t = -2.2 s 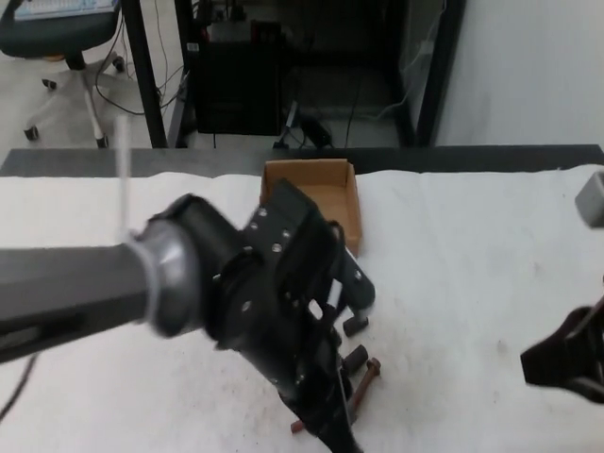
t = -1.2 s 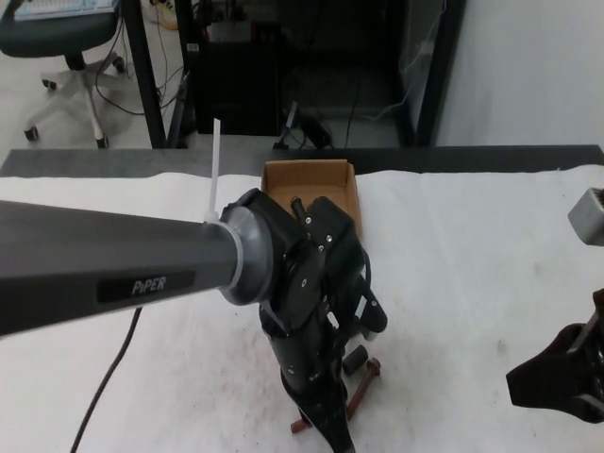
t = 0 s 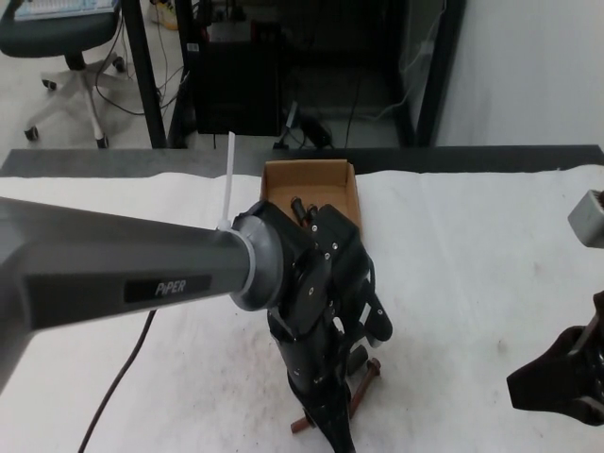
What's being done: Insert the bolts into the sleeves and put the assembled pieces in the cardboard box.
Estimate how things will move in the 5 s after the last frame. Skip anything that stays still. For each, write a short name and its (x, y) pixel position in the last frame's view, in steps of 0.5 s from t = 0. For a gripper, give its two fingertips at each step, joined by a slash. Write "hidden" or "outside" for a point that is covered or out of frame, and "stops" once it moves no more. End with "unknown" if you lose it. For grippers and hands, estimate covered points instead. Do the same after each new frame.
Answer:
rusty bolt: (321, 415) (317, 377) (285, 222) (191, 151) (172, 214) (167, 237) (167, 239) (167, 239) (167, 239) (167, 239) (160, 114)
black sleeve: hidden hidden (355, 324) (355, 324) (355, 324) (355, 324) (356, 325) (361, 327) (361, 327) (361, 323) (327, 222)
left gripper: (309, 406)/(316, 425) (308, 373)/(315, 386) (279, 208)/(291, 221) (189, 120)/(204, 130) (173, 183)/(189, 197) (170, 205)/(185, 219) (170, 207)/(185, 221) (170, 207)/(185, 221) (170, 207)/(185, 221) (170, 207)/(185, 221) (159, 76)/(175, 89)
right gripper: (510, 381)/(514, 400) (506, 368)/(511, 387) (472, 304)/(476, 321) (377, 248)/(387, 266) (346, 266)/(369, 292) (349, 310)/(375, 336) (353, 326)/(378, 348) (364, 331)/(389, 353) (365, 340)/(388, 360) (359, 332)/(377, 355) (322, 221)/(341, 234)

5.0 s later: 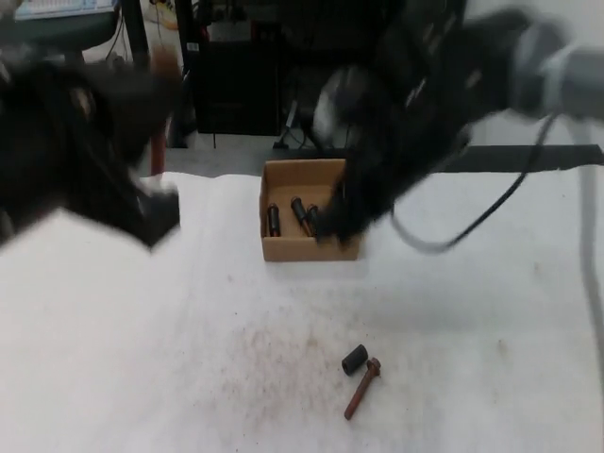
rusty bolt: (160, 114) (282, 8) hidden (227, 3) hidden hidden (218, 4) (229, 21) (261, 43) (288, 72) (300, 124)
black sleeve: (327, 222) (317, 85) (279, 144) (233, 43) (223, 70) (226, 49) (225, 49) (232, 49) (261, 47) (287, 57) (298, 113)
right gripper: (322, 221)/(341, 234) (312, 76)/(318, 97) (274, 134)/(278, 159) (234, 26)/(232, 52) (223, 53)/(219, 83) (220, 34)/(222, 69) (220, 36)/(221, 69) (227, 36)/(228, 67) (257, 35)/(259, 59) (282, 47)/(286, 64) (293, 110)/(300, 121)

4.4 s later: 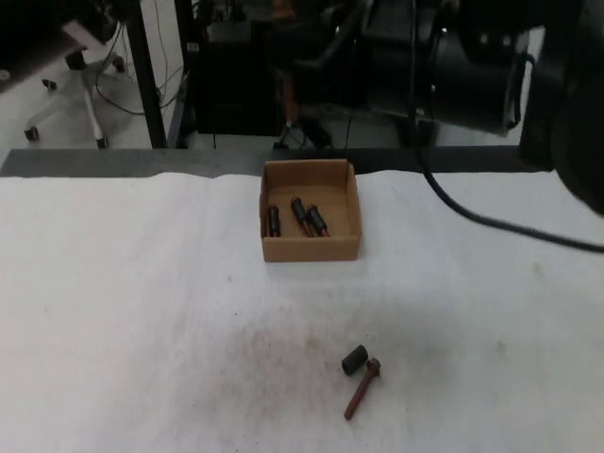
rusty bolt: (286, 61) (298, 114) (309, 166) (312, 175) stops
black sleeve: (285, 45) (296, 101) (307, 158) (311, 175) (312, 181) stops
left gripper: outside outside (198, 195)/(203, 204) (214, 204)/(219, 213) (251, 245)/(259, 257) (349, 379)/(361, 402) (379, 398)/(403, 430) (354, 384)/(380, 410) (351, 387)/(376, 412) (349, 387)/(373, 412) (345, 376)/(365, 394)
right gripper: (280, 35)/(283, 53) (291, 97)/(297, 110) (301, 159)/(311, 167) (311, 153)/(328, 167) (345, 130)/(364, 160) (470, 143)/(469, 205) (554, 282)/(537, 312) (550, 294)/(539, 320) (538, 306)/(541, 325) stops

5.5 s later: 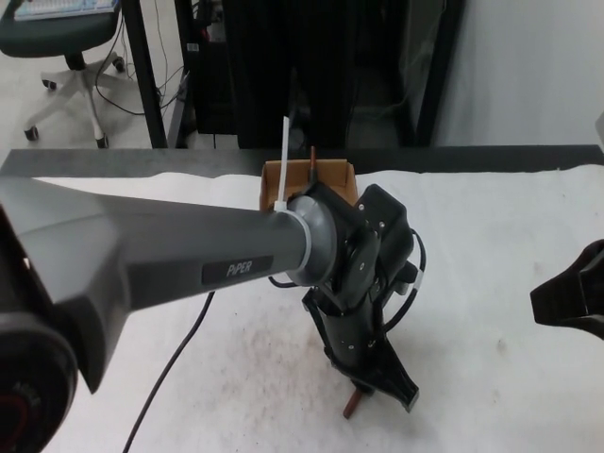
rusty bolt: (362, 388) (366, 388) (368, 388) (368, 344) (310, 233) (164, 118) (145, 172) (130, 216) (128, 216) stops
black sleeve: hidden hidden hidden hidden (345, 347) (345, 347) (345, 347) (345, 347) (346, 349) (347, 350) (323, 291)
left gripper: (349, 377)/(367, 393) (357, 381)/(371, 393) (362, 383)/(373, 393) (363, 338)/(374, 349) (307, 218)/(320, 229) (165, 83)/(179, 94) (149, 140)/(163, 154) (136, 185)/(150, 201) (133, 185)/(147, 201) stops
right gripper: (534, 295)/(538, 314) (534, 295)/(538, 314) (534, 295)/(538, 314) (532, 290)/(547, 310) (486, 296)/(518, 319) (377, 331)/(412, 358) (361, 327)/(396, 353) (350, 329)/(385, 354) (356, 351)/(388, 370) (353, 361)/(386, 379) (324, 296)/(351, 315)

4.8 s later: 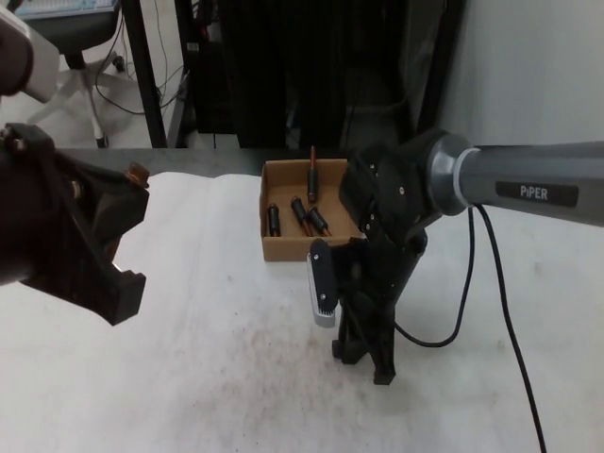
black sleeve: (345, 348) (290, 205) (287, 107) hidden (236, 21) (226, 3) hidden hidden hidden hidden hidden
right gripper: (349, 358)/(382, 379) (286, 203)/(304, 218) (280, 94)/(292, 121) outside (232, 6)/(236, 40) (220, 0)/(225, 11) outside outside outside outside outside

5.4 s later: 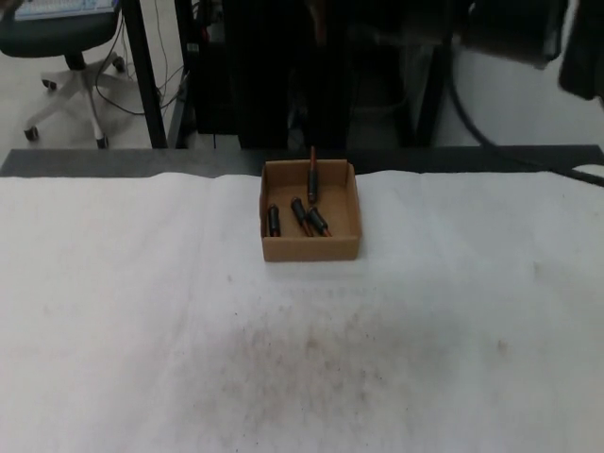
rusty bolt: (317, 8) (323, 173) (310, 185) (307, 208) (306, 212) stops
black sleeve: hidden (321, 162) (308, 176) (306, 199) (304, 203) stops
left gripper: outside (174, 16)/(180, 26) (173, 80)/(154, 115) (148, 80)/(139, 118) (46, 73)/(70, 130) (32, 182)/(70, 243) (69, 345)/(107, 397) (75, 421)/(114, 445) outside outside outside
right gripper: outside (315, 163)/(328, 168) (302, 172)/(317, 175) (304, 166)/(329, 172) (330, 105)/(357, 123) (428, 192)/(449, 237) (542, 355)/(552, 422) (528, 427)/(534, 451) (528, 446)/(534, 451) (525, 449)/(532, 451) (522, 449)/(529, 451)

